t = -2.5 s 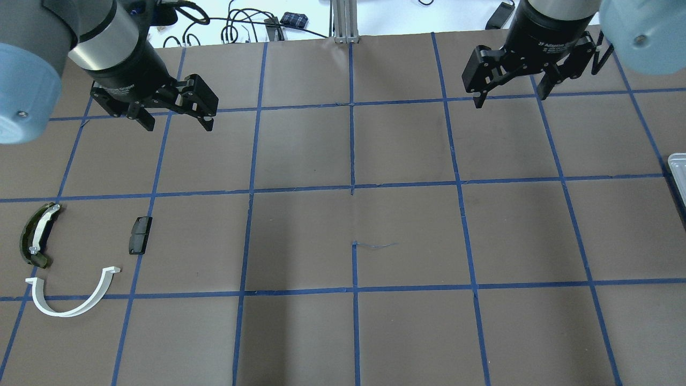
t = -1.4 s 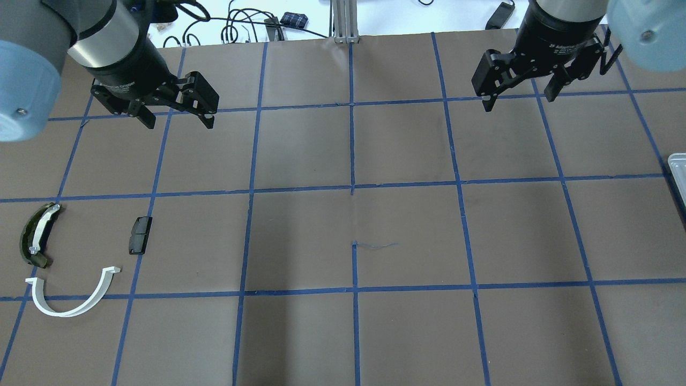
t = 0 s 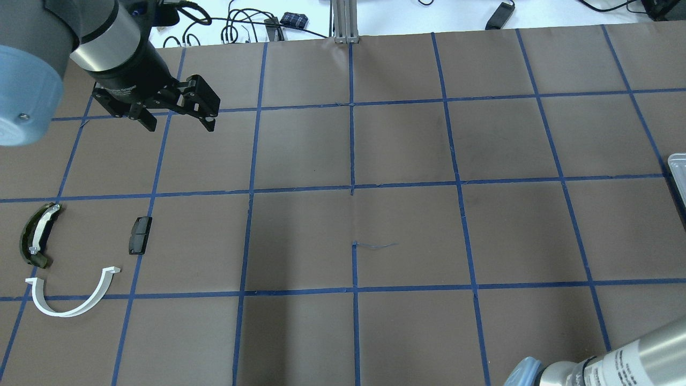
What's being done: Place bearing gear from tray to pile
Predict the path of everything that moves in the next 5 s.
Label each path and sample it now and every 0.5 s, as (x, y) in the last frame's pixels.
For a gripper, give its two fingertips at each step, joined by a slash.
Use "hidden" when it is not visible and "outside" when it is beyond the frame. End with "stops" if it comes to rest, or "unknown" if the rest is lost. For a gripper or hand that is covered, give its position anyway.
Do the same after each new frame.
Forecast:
small black bearing gear: hidden hidden hidden hidden hidden hidden (535, 141) (443, 156) (367, 180) (341, 196) (341, 200)
robot's right gripper: outside outside outside outside outside (651, 152)/(659, 143) (530, 143)/(541, 137) (439, 163)/(451, 159) (363, 187)/(375, 184) (344, 193)/(363, 188) (393, 152)/(432, 142)

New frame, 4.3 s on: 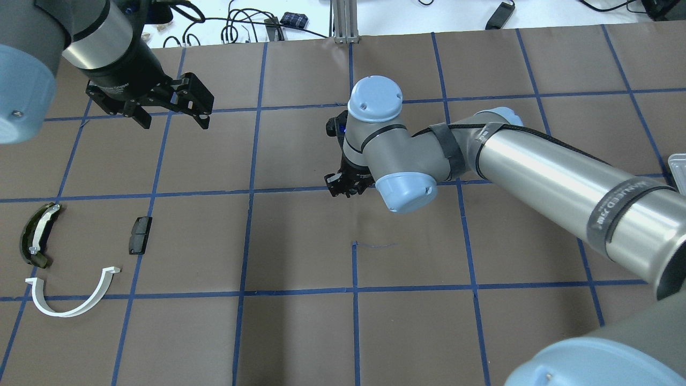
small black bearing gear: (341, 194) (341, 198) (341, 200) (341, 200) (341, 200) (341, 200) (341, 200) (339, 200) (324, 186) (246, 167) (169, 167)
robot's left gripper: (152, 122)/(204, 122) (148, 124)/(201, 125) (187, 137)/(234, 135) (278, 164)/(321, 159) (314, 190)/(352, 184) (320, 194)/(355, 189) (326, 198)/(352, 194) (334, 196)/(346, 195) (328, 186)/(337, 185) (247, 157)/(256, 156) (142, 168)/(151, 168)
robot's right gripper: (346, 196)/(357, 192) (357, 174)/(393, 165) (456, 133)/(495, 121) (566, 132)/(602, 114) outside outside outside outside outside outside outside

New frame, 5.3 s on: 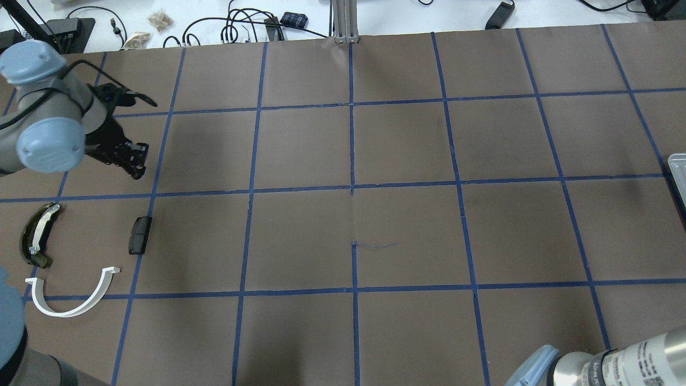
small black bearing gear: (137, 174) (95, 208) (97, 213) (99, 216) (99, 217) (99, 217) hidden hidden hidden hidden hidden
small black bearing gear: hidden (554, 133) (443, 156) (361, 199) (347, 218) (347, 218) (347, 218) (347, 218) (347, 218) (347, 218) (343, 208)
robot's left gripper: (108, 184)/(116, 184) (95, 206)/(103, 206) (87, 188)/(108, 189) (120, 138)/(153, 139) (174, 131)/(209, 128) (217, 151)/(252, 145) (288, 174)/(322, 167) (325, 201)/(358, 196) (336, 212)/(364, 210) (337, 217)/(360, 215) (343, 211)/(352, 210)
robot's right gripper: outside (554, 133)/(564, 132) (410, 157)/(421, 156) (351, 204)/(362, 204) (344, 207)/(364, 206) (354, 163)/(396, 159) (424, 130)/(477, 124) (460, 119)/(517, 115) (456, 113)/(513, 109) (452, 99)/(509, 95) (451, 100)/(506, 96)

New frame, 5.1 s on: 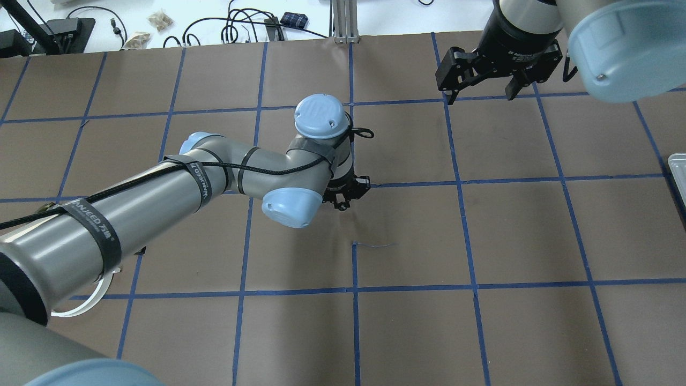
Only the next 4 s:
small black bearing gear: (342, 205) (226, 190) (115, 179) (85, 202) (101, 207) (104, 210) stops
robot's left gripper: (337, 204)/(346, 203) (240, 164)/(250, 163) (112, 176)/(121, 177) (84, 201)/(92, 202) (100, 204)/(107, 205) (103, 205)/(111, 206) (95, 199)/(117, 202) (122, 166)/(149, 169) (191, 135)/(227, 134)

